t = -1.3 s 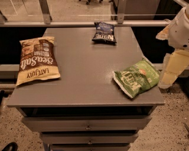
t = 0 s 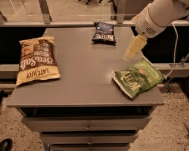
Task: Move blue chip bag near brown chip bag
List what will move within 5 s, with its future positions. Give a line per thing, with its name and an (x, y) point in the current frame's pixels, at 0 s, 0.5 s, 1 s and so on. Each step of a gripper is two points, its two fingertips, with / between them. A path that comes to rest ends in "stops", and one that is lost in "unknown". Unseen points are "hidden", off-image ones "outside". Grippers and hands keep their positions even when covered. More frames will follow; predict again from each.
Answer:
blue chip bag: (104, 33) (104, 33) (104, 33) (104, 33) (104, 33) (103, 32) (102, 31) (98, 28) (88, 28) (82, 41) (72, 55)
robot gripper: (126, 60)/(132, 20) (111, 57)/(119, 24) (100, 49)/(112, 25) (97, 44)/(110, 24) (97, 43)/(110, 24) (99, 40)/(108, 28) (100, 36)/(105, 29) (98, 31)/(100, 28) (90, 29)/(92, 26) (86, 42)/(87, 38) (78, 55)/(79, 50)

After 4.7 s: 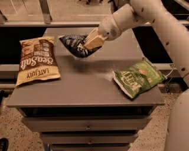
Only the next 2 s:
blue chip bag: (79, 46) (70, 57) (61, 65) (61, 67) (61, 67)
robot gripper: (84, 46)/(85, 42) (75, 58)/(76, 52) (65, 66)/(67, 58) (65, 73)/(66, 52) (74, 71)/(74, 42)

